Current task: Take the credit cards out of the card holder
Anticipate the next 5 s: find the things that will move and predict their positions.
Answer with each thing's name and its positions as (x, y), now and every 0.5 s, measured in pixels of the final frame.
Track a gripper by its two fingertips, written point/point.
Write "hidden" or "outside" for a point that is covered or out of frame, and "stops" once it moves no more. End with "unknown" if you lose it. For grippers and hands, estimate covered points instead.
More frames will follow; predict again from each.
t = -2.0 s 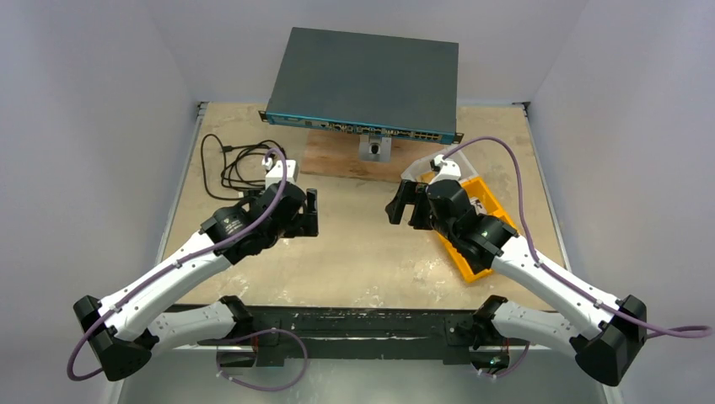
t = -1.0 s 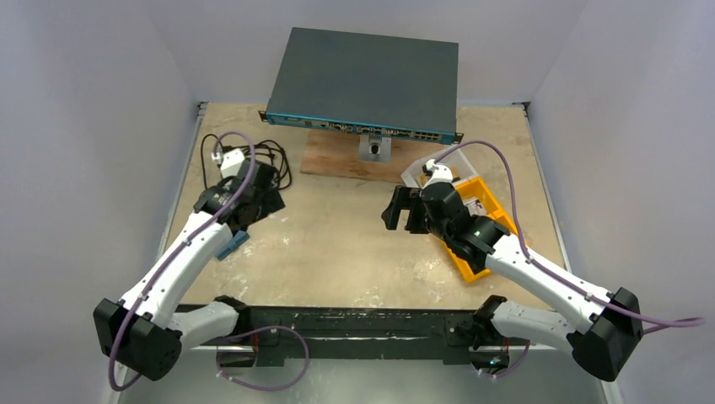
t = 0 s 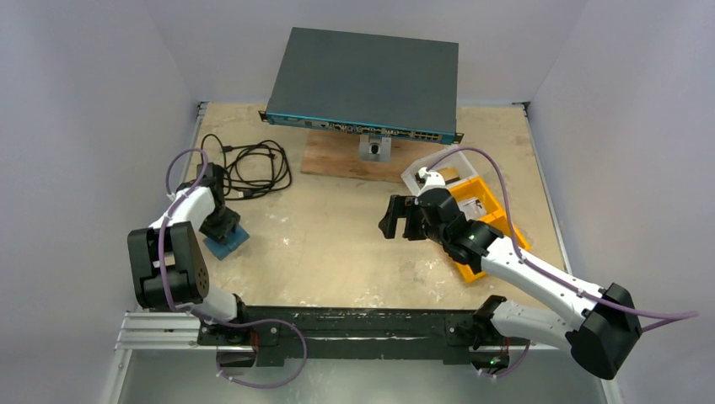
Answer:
blue card holder: (227, 240) (240, 241) (290, 254) (338, 266) (338, 266) (338, 266) (339, 265) (343, 264) (341, 262) (352, 259) (355, 260)
robot's left gripper: (224, 242)/(231, 233) (236, 239)/(236, 239) (293, 250)/(294, 250) (339, 259)/(351, 251) (298, 266)/(300, 265) (315, 268)/(315, 268) (322, 267)/(322, 267) (308, 266)/(310, 265) (299, 265)/(303, 264) (318, 259)/(320, 259) (338, 260)/(338, 260)
robot's right gripper: (380, 223)/(409, 222) (382, 225)/(411, 223) (383, 226)/(411, 224) (381, 238)/(408, 236) (355, 265)/(378, 259) (340, 266)/(362, 261) (356, 261)/(356, 261) (352, 248)/(352, 248) (349, 242)/(349, 242) (390, 251)/(390, 251) (393, 256)/(393, 256)

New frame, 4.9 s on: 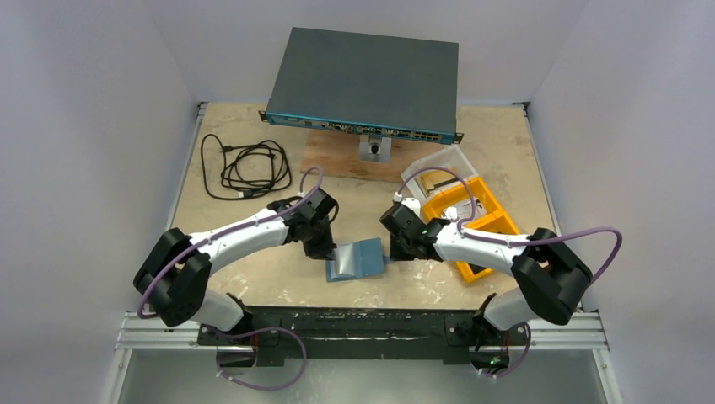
blue card holder: (355, 260) (353, 260) (343, 261) (335, 265) stops
robot's left gripper: (334, 258)/(335, 257) (340, 261)/(344, 260) (323, 255)/(329, 253) (318, 269)/(326, 267) (317, 268)/(326, 266) (316, 273)/(325, 271) (319, 274)/(327, 272) (319, 271)/(327, 270) (323, 271)/(331, 269) (340, 263)/(346, 262) (356, 257)/(365, 255)
robot's right gripper: (394, 255)/(394, 255) (390, 257)/(390, 257) (377, 250)/(377, 250) (370, 256)/(370, 256) (371, 258)/(371, 258) (371, 258)/(371, 258) (371, 259)/(371, 259) (372, 261)/(384, 260) (361, 253)/(373, 251) (372, 262)/(378, 261) (374, 260)/(380, 259)

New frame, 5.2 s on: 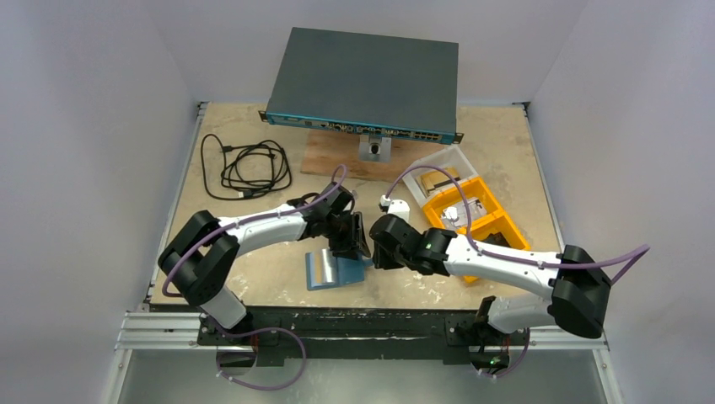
robot's left gripper: (359, 257)/(369, 255) (318, 244)/(328, 241) (314, 261)/(315, 261) (319, 263)/(319, 263) (337, 260)/(337, 260) (350, 259)/(351, 259) (353, 261)/(359, 260) (349, 256)/(356, 255) (346, 253)/(353, 252) (323, 256)/(330, 254) (316, 262)/(319, 261)
robot's right gripper: (375, 258)/(380, 258) (362, 258)/(365, 257) (357, 267)/(357, 267) (360, 273)/(360, 273) (360, 273)/(360, 273) (362, 264)/(362, 264) (363, 257)/(364, 257) (344, 259)/(345, 259) (340, 270)/(340, 270) (346, 268)/(347, 268) (338, 267)/(342, 267)

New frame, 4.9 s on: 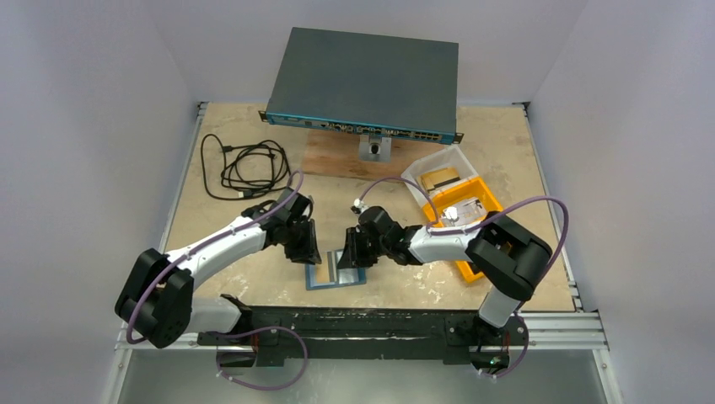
gold credit card with black stripe: (325, 268) (325, 268) (325, 268) (326, 268) (329, 267) (333, 267) (333, 267) (336, 267) (340, 266) (343, 266) (359, 264)
robot's right gripper: (339, 267)/(342, 266) (339, 267)/(342, 267) (339, 267)/(342, 267) (337, 267)/(340, 267) (337, 267)/(340, 267) (341, 266)/(343, 267) (341, 267)/(342, 268) (345, 266)/(345, 266) (346, 264)/(349, 266) (349, 264)/(349, 264) (364, 263)/(364, 263)

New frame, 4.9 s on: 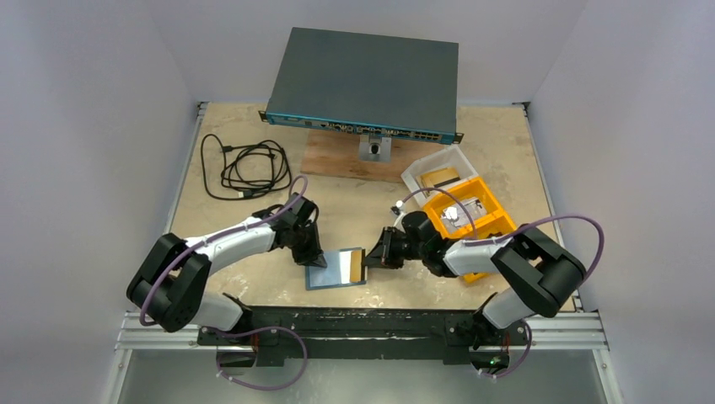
gold credit card with black stripe: (359, 266) (360, 250) (395, 218) (438, 171) (440, 167) (438, 175) stops
robot's left gripper: (324, 264)/(324, 264) (318, 243)/(330, 241) (308, 241)/(334, 240) (309, 243)/(334, 243) (307, 244)/(332, 245) (306, 244)/(331, 244) (303, 250)/(329, 248) (294, 265)/(317, 258) (272, 259)/(292, 245) (270, 259)/(289, 244) (275, 261)/(294, 247)
robot's right gripper: (363, 263)/(363, 263) (365, 246)/(365, 246) (400, 216)/(400, 216) (444, 169)/(444, 169) (442, 162)/(442, 162) (439, 158)/(445, 167) (431, 190)/(440, 199) (355, 247)/(369, 248) (318, 257)/(334, 252) (316, 267)/(331, 260) (329, 265)/(332, 264)

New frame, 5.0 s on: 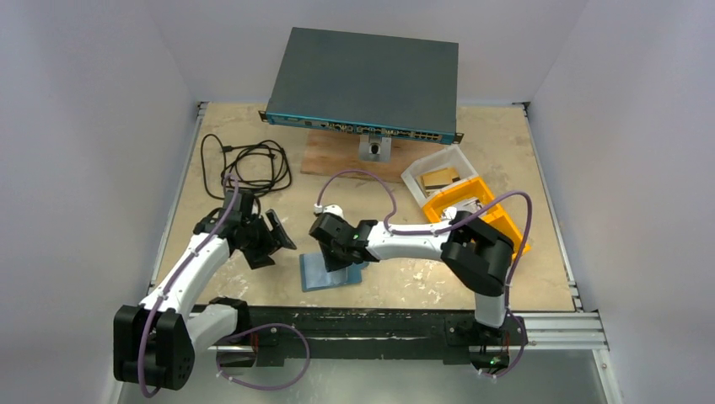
robot's left gripper: (276, 261)/(294, 248) (300, 265)/(304, 263) (310, 264)/(311, 264) (314, 265)/(317, 264) (320, 261)/(320, 261) (326, 257)/(330, 256) (346, 254)/(355, 250) (343, 257)/(355, 253) (332, 248)/(345, 245) (308, 257)/(310, 256) (310, 260)/(310, 260)
robot's right gripper: (329, 265)/(332, 264) (335, 264)/(335, 264) (334, 265)/(334, 265) (334, 265)/(334, 265) (333, 264)/(340, 262) (339, 256)/(350, 254) (348, 249)/(358, 247) (350, 252)/(360, 251) (340, 255)/(347, 253) (327, 265)/(332, 264) (331, 263)/(335, 263)

